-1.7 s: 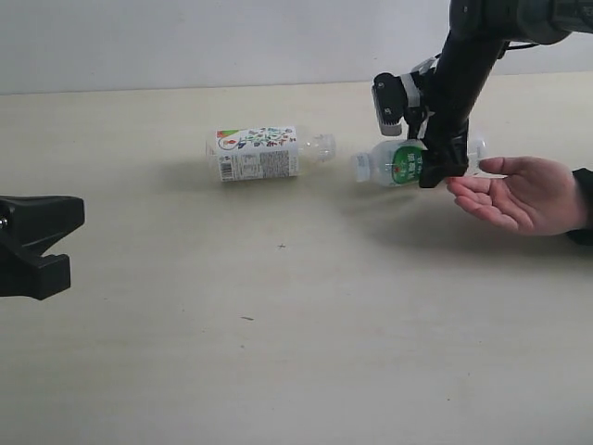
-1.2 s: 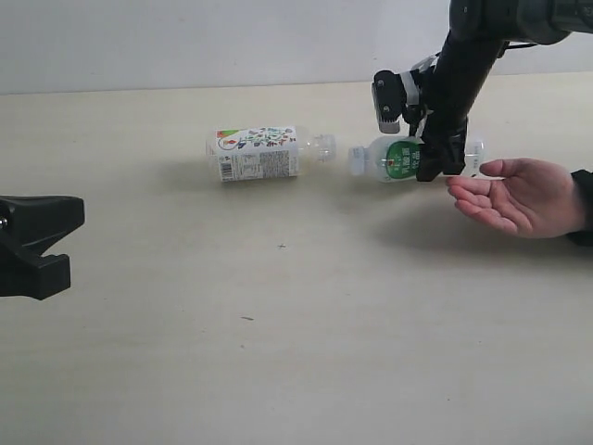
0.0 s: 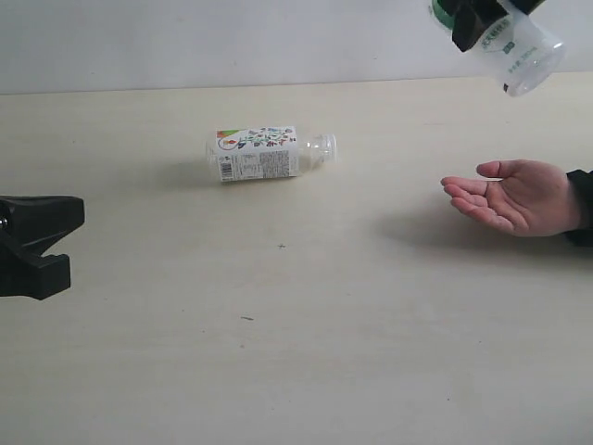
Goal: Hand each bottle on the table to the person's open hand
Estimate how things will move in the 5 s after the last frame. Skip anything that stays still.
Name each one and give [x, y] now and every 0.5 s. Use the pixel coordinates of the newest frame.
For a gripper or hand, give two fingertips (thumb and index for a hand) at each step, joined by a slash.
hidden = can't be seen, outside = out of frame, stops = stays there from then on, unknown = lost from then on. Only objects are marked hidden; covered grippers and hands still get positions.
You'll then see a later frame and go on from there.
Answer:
white bottle with green label: [495, 32] [511, 54] [525, 88] [528, 147] [520, 171] [515, 175] [516, 178] [521, 177] [526, 178] [551, 179] hidden
person's hand: [478, 170]/[442, 181] [479, 167]/[443, 175] [479, 166]/[444, 173] [479, 165]/[444, 173] [484, 162]/[450, 168] [490, 158]/[458, 162] [497, 158]/[461, 163] [502, 156]/[467, 162] [510, 157]/[473, 165] [547, 153]/[502, 168] outside
robot's right gripper: [450, 63]/[496, 45] [462, 81]/[517, 73] [472, 111]/[528, 104] [481, 186]/[537, 177] [469, 201]/[521, 194] [468, 179]/[543, 166] [447, 74]/[519, 54] [300, 85]/[340, 33] [283, 95]/[303, 32] [288, 104]/[306, 42] [290, 104]/[305, 42]

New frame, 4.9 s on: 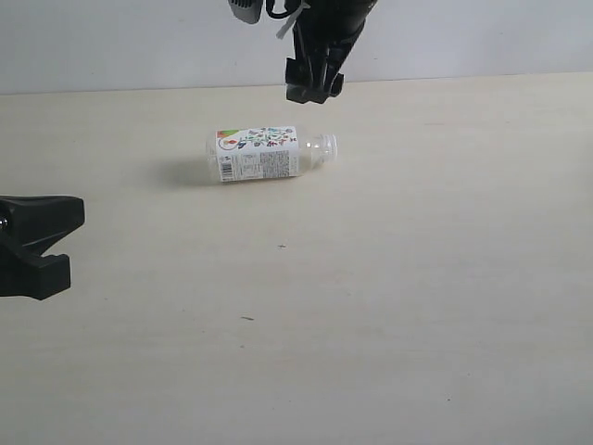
clear bottle with floral label: [269, 154] [269, 154] [269, 154] [269, 154] [269, 154] [269, 154] [269, 152] [268, 144] [267, 136] [271, 116] [321, 64]
person's hand: outside [591, 158]/[587, 168] [496, 131]/[460, 154] [469, 142]/[432, 162] [465, 148]/[428, 167] [463, 151]/[424, 169] [460, 154]/[421, 171] stops
robot's right gripper: [289, 105]/[305, 42] [291, 105]/[300, 47] [259, 133]/[258, 78] [254, 140]/[254, 90] [268, 146]/[266, 98] [275, 146]/[273, 97] [274, 162]/[272, 115] [274, 181]/[272, 135] [274, 186]/[273, 149] [270, 150]/[278, 115] [298, 93]/[320, 61]

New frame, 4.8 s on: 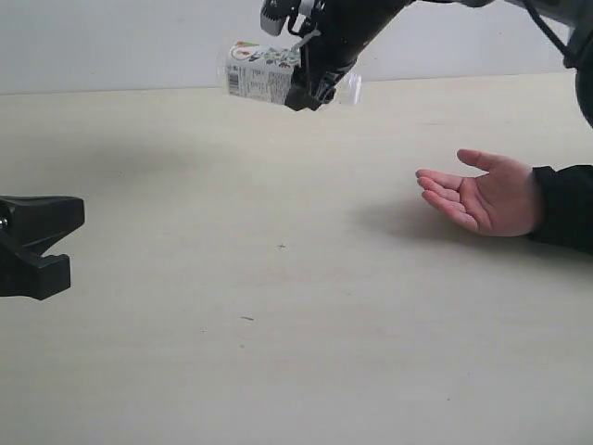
clear bottle with floral label: [286, 77] [373, 44] [441, 31] [504, 47] [533, 85] [508, 151] [497, 166] [493, 175] [525, 149] hidden hidden
person's hand: [459, 154]/[417, 172] [459, 152]/[416, 171] [461, 148]/[418, 165] [461, 147]/[420, 163] [462, 145]/[421, 161] [464, 145]/[424, 155] [468, 143]/[430, 154] [471, 142]/[433, 154] [509, 117]/[472, 124] outside outside
robot's right gripper: [286, 116]/[302, 81] [350, 84]/[383, 58] [407, 67]/[462, 52] [466, 69]/[534, 62] [480, 115]/[550, 119] [464, 180]/[528, 179] [456, 206]/[516, 197] [444, 199]/[528, 188] [482, 101]/[581, 90] [521, 81]/[523, 80] [541, 63]/[541, 63]

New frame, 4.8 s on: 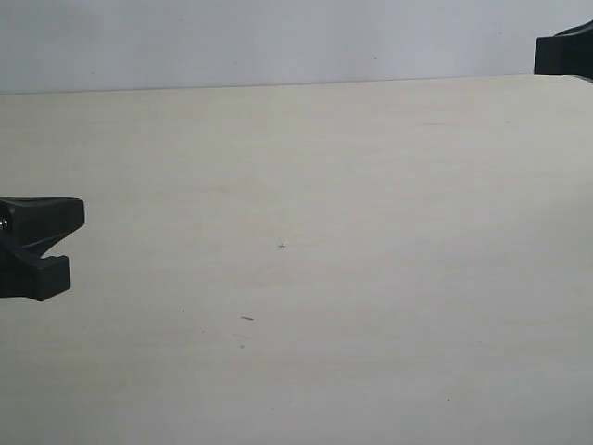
robot's left gripper: [89, 212]/[89, 212] [89, 212]/[89, 212] [89, 212]/[89, 212] [89, 212]/[89, 212] [89, 212]/[89, 212] [89, 212]/[89, 212] [89, 212]/[89, 212] [89, 212]/[89, 212] [89, 212]/[89, 212] [89, 212]/[89, 212] [42, 185]/[43, 185]
robot's right gripper: [541, 63]/[541, 63] [541, 63]/[541, 63] [546, 52]/[547, 52] outside outside outside outside outside outside stops

